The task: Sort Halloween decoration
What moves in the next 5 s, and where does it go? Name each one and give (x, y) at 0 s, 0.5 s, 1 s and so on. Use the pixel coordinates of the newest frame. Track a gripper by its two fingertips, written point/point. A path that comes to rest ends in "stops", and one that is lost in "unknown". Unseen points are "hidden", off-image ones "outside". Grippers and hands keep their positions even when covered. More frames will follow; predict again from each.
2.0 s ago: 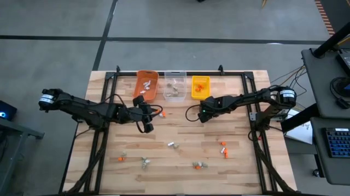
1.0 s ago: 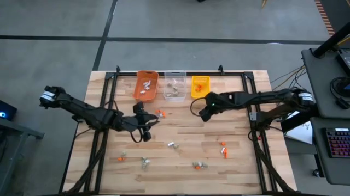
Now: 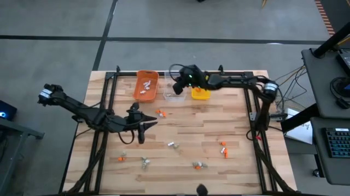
robot's left gripper: (157, 119)/(157, 122) (156, 122)/(156, 125) (154, 123)/(154, 125) (145, 139)/(146, 141) (138, 155)/(139, 156) (123, 165)/(124, 169) (120, 161)/(121, 166) (120, 157)/(120, 162) stops
robot's right gripper: (176, 79)/(177, 78) (177, 79)/(178, 78) (175, 79)/(178, 76) (173, 88)/(176, 84) (172, 108)/(172, 104) (172, 110)/(172, 106) (172, 111)/(173, 107) (176, 115)/(177, 111) (177, 121)/(178, 117) (179, 123)/(180, 119) (182, 124)/(182, 120)

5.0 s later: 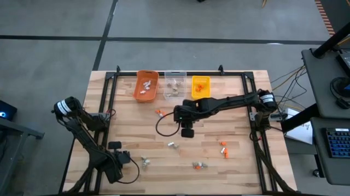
orange pumpkin decoration: hidden hidden (139, 150) (151, 124) (164, 129) (163, 128) (163, 126) (163, 126) (164, 127) hidden hidden
robot's left gripper: (122, 159)/(122, 162) (125, 162)/(125, 162) (141, 150)/(141, 150) (152, 123)/(152, 124) (165, 128)/(165, 129) (165, 129)/(165, 129) (164, 126)/(164, 126) (164, 126)/(164, 127) (163, 124)/(164, 130) (158, 121)/(159, 127) (159, 122)/(161, 128)
robot's right gripper: (182, 124)/(182, 120) (189, 127)/(189, 124) (182, 125)/(182, 121) (181, 124)/(181, 121) (177, 132)/(176, 127) (165, 131)/(164, 123) (162, 131)/(162, 124) (162, 128)/(162, 126) (164, 127)/(164, 127) (195, 91)/(195, 91) (203, 87)/(203, 87)

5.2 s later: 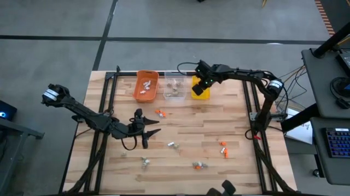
robot's left gripper: (159, 122)/(161, 128) (160, 122)/(161, 128) (160, 122)/(161, 128) (161, 123)/(162, 129) (164, 132)/(164, 139) (167, 136)/(167, 142) (166, 134)/(167, 140) (166, 134)/(167, 140) (167, 134)/(167, 140) (164, 131)/(164, 138) (157, 127)/(157, 134)
robot's right gripper: (201, 86)/(201, 86) (199, 86)/(202, 83) (195, 95)/(197, 92) (191, 124)/(192, 120) (193, 138)/(193, 135) (186, 140)/(185, 135) (183, 145)/(182, 139) (180, 148)/(179, 142) (176, 148)/(176, 143) (176, 145)/(175, 144) (178, 139)/(177, 138)

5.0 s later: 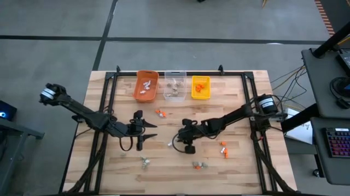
grey Halloween decoration: (177, 139) hidden hidden hidden hidden hidden hidden (177, 85) stops
robot's left gripper: (157, 127)/(157, 134) (151, 120)/(152, 126) (146, 115)/(147, 121) (142, 110)/(144, 116) (143, 111)/(145, 117) (145, 112)/(147, 118) (148, 114)/(150, 120) (153, 121)/(155, 127) (160, 128)/(161, 134) (168, 134)/(169, 142) (171, 139)/(173, 146)
robot's right gripper: (178, 139)/(177, 138) (174, 117)/(174, 116) (166, 96)/(166, 95) (170, 79)/(171, 78) (173, 81)/(173, 80) (173, 81)/(174, 78) (174, 93)/(175, 89) (180, 119)/(180, 115) (183, 133)/(183, 129) (193, 145)/(192, 141) (194, 146)/(194, 142)

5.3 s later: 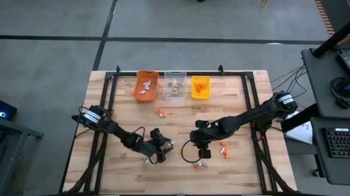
white ghost decoration: (171, 144) (165, 135) (159, 127) (154, 120) hidden hidden hidden (143, 87) stops
robot's left gripper: (171, 140)/(173, 148) (171, 141)/(172, 146) (168, 142)/(168, 142) (152, 112)/(152, 112) (139, 85)/(140, 86) (141, 81)/(142, 82) (141, 80)/(144, 83) (145, 88)/(147, 91) (150, 102)/(151, 106) stops
robot's right gripper: (194, 145)/(194, 141) (193, 143)/(193, 140) (192, 141)/(192, 137) (187, 132)/(187, 129) (184, 118)/(185, 114) (180, 111)/(181, 108) (173, 108)/(175, 105) (167, 114)/(168, 111) (173, 127)/(174, 124) (208, 137)/(209, 134) (223, 144)/(223, 140)

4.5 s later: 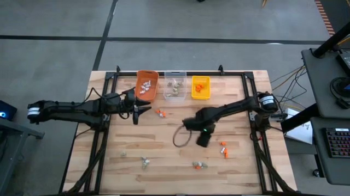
robot's right gripper: (208, 137)/(209, 134) (223, 144)/(223, 140) (223, 145)/(223, 142) (221, 144)/(221, 142) (215, 140)/(215, 140) (194, 115)/(194, 115) (198, 81)/(198, 81) (200, 78)/(200, 78) (199, 83)/(199, 82) stops

